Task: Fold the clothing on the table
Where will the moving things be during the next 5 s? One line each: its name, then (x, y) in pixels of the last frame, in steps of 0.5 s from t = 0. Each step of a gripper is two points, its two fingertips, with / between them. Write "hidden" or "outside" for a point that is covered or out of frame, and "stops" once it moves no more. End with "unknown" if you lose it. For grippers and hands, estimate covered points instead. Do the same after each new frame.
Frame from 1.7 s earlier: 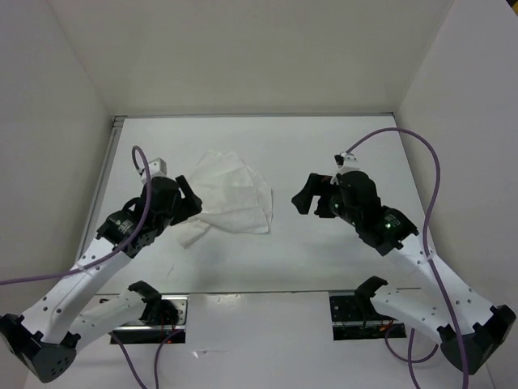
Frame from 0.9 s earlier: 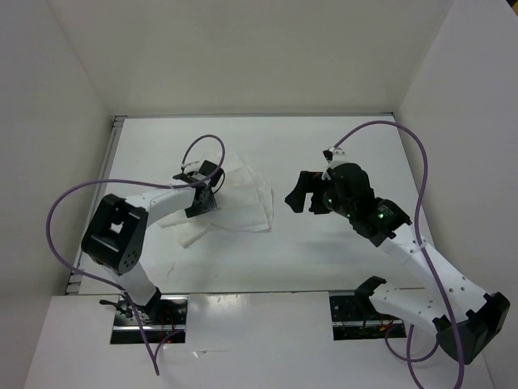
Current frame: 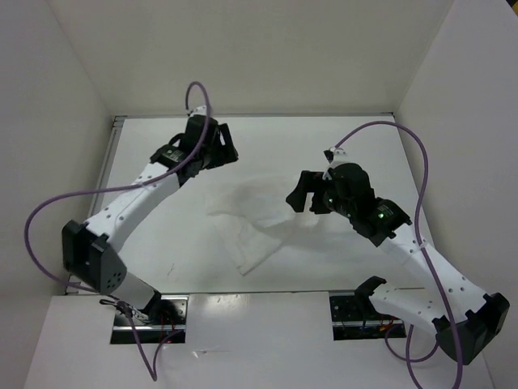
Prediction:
white cloth garment: (259, 217) (260, 220) (261, 222) (258, 213) (257, 205) (257, 205) (257, 203) (258, 198) stops
robot's left gripper: (215, 159)/(236, 153) (218, 182)/(234, 179) (224, 208)/(224, 208) (232, 224)/(232, 224) (236, 210)/(236, 210) (233, 214)/(233, 214) (232, 213)/(232, 213) (228, 212)/(228, 212) (228, 214)/(228, 214) stops
robot's right gripper: (288, 198)/(311, 198) (270, 218)/(283, 217) (280, 229)/(285, 229) (266, 190)/(278, 191) (287, 223)/(302, 224) (288, 239)/(298, 238) (295, 239)/(295, 239) (295, 218)/(295, 218) (295, 225)/(309, 225) (294, 230)/(308, 230) (300, 231)/(300, 231)

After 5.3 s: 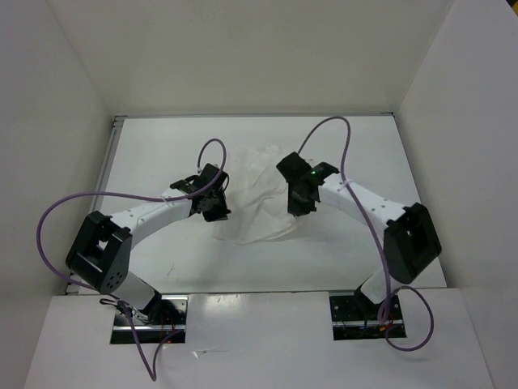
white cloth garment: (259, 195) (253, 185) (247, 175) (250, 181) (259, 204) (262, 203) (263, 192) (259, 183) (258, 186) (256, 183) (250, 175)
robot's left gripper: (226, 217)/(226, 217) (206, 199)/(206, 199) (196, 201)/(196, 201) (197, 208)/(197, 208) (201, 237)/(212, 231) (223, 245)/(225, 243) (223, 217)/(223, 217) (201, 201)/(211, 197) (202, 217)/(206, 215) (215, 222)/(222, 218) (237, 219)/(237, 219)
robot's right gripper: (296, 213)/(296, 213) (283, 178)/(283, 178) (253, 130)/(253, 130) (303, 231)/(303, 231) (308, 226)/(308, 226) (308, 227)/(308, 227) stops

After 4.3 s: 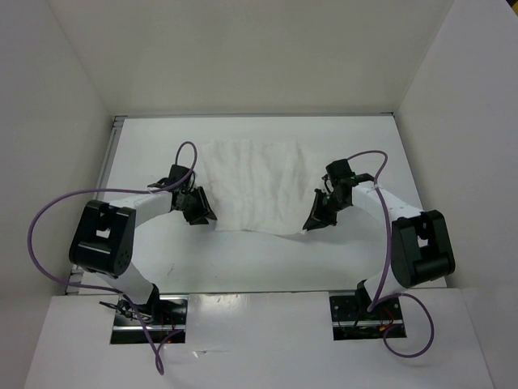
white cloth garment: (258, 186) (253, 178) (247, 170) (244, 157) (253, 123) (254, 185) (251, 209) (238, 181) (235, 171) (252, 200) (256, 195)
robot's left gripper: (209, 222)/(216, 218) (233, 219)/(236, 218) (217, 193)/(217, 193) (201, 157)/(201, 157) (197, 92)/(197, 92) (207, 218)/(207, 218) (204, 227)/(204, 227) (194, 197)/(194, 197) (200, 194)/(200, 194) (203, 210)/(203, 210) (214, 187)/(214, 187)
robot's right gripper: (305, 228)/(305, 228) (305, 229)/(305, 229) (305, 225)/(305, 225) (301, 158)/(301, 158) (307, 85)/(307, 85) (307, 230)/(307, 230) (308, 231)/(308, 231) (289, 185)/(289, 185) (286, 177)/(286, 177) (306, 209)/(306, 209) (294, 189)/(294, 189)

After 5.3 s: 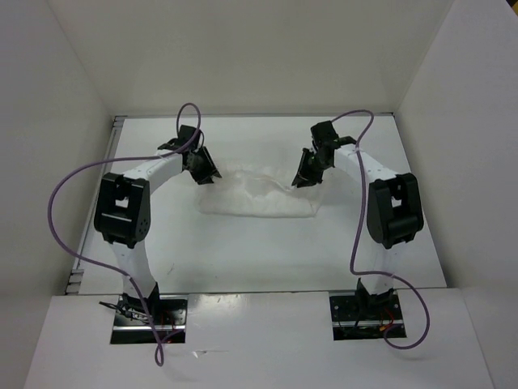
robot's left gripper: (213, 181)/(220, 177) (200, 157)/(211, 149) (220, 188)/(220, 188) (220, 196)/(220, 196) (220, 194)/(220, 194) (198, 155)/(198, 155) (188, 160)/(188, 160) (199, 166)/(199, 166) (205, 172)/(205, 172) (201, 172)/(201, 172) (199, 174)/(199, 174)
robot's right gripper: (294, 184)/(297, 185) (307, 147)/(315, 151) (270, 175)/(275, 176) (269, 182)/(275, 182) (303, 184)/(312, 184) (304, 205)/(313, 208) (296, 201)/(302, 203) (298, 203)/(298, 203) (298, 203)/(298, 203) (303, 189)/(303, 189) (311, 207)/(312, 207)

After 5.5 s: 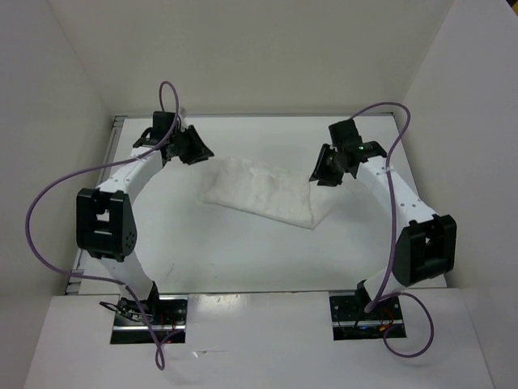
white cloth garment: (265, 192) (264, 192) (259, 191) (248, 192) (247, 193) (246, 193) (235, 194) (237, 194) (237, 194) (243, 193) (249, 193)
robot's left gripper: (208, 158)/(213, 155) (229, 177)/(230, 177) (225, 183)/(225, 183) (219, 192)/(219, 192) (220, 177)/(220, 176) (222, 177)/(222, 177) (247, 188)/(248, 187) (247, 181)/(248, 180) (241, 175)/(245, 173) (251, 185)/(253, 184) (258, 209)/(258, 209)
robot's right gripper: (311, 180)/(317, 183) (286, 199)/(292, 202) (287, 206)/(293, 209) (297, 175)/(314, 182) (311, 189)/(328, 198) (301, 185)/(313, 195) (292, 199)/(292, 199) (294, 198)/(294, 198) (295, 198)/(295, 198) (303, 193)/(303, 193) (304, 197)/(304, 197)

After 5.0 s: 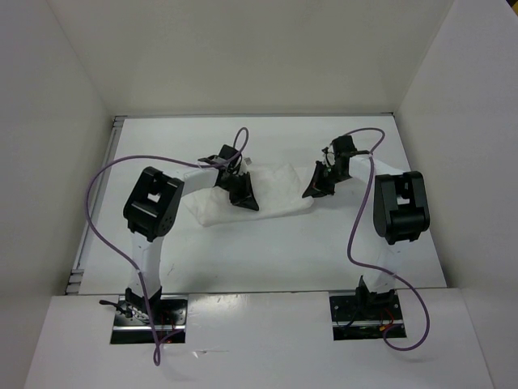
white cloth garment: (248, 193) (254, 194) (261, 189) (264, 187) (263, 187) (260, 189) (256, 189) (255, 188) (257, 188) (260, 189) (261, 188)
robot's left gripper: (258, 209)/(258, 209) (276, 211)/(276, 211) (271, 195)/(277, 194) (223, 197)/(225, 197) (231, 198)/(233, 197) (233, 199)/(235, 198) (224, 198)/(227, 197) (224, 166)/(228, 164) (235, 211)/(239, 209) (242, 214)/(246, 212) (219, 168)/(232, 166)
robot's right gripper: (304, 197)/(304, 197) (309, 181)/(309, 181) (306, 179)/(306, 179) (306, 175)/(306, 175) (280, 172)/(280, 172) (247, 180)/(247, 180) (229, 183)/(236, 185) (239, 157)/(245, 158) (262, 176)/(266, 178) (278, 185)/(282, 188) (300, 158)/(309, 163)

